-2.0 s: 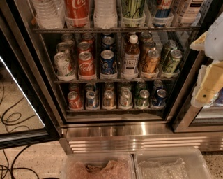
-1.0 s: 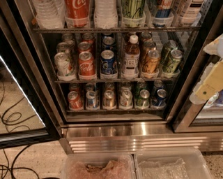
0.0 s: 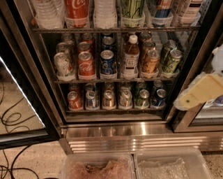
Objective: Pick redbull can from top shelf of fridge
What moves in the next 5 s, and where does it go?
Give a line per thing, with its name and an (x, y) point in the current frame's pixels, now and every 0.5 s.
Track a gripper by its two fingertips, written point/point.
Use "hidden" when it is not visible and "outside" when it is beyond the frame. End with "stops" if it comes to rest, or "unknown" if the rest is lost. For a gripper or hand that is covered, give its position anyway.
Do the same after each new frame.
robot gripper with yellow fingers: (177, 106)/(197, 79) (175, 100)/(191, 80) (173, 93)/(185, 81) (172, 83)/(180, 77) (172, 71)/(177, 69) (169, 63)/(174, 63) (162, 52)/(167, 53) (162, 52)/(167, 53) (162, 52)/(167, 53) (165, 49)/(169, 50) (171, 39)/(175, 41)

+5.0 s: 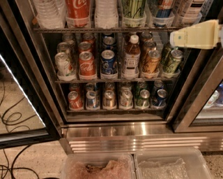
robot gripper with yellow fingers: (171, 39)/(175, 41) (171, 39)/(174, 41) (173, 35)/(176, 37) (175, 28)/(178, 31) (178, 22)/(181, 26) (158, 23)/(162, 26) (152, 8)/(155, 13) (152, 8)/(155, 13) (153, 8)/(155, 13) (149, 6)/(153, 10) outside

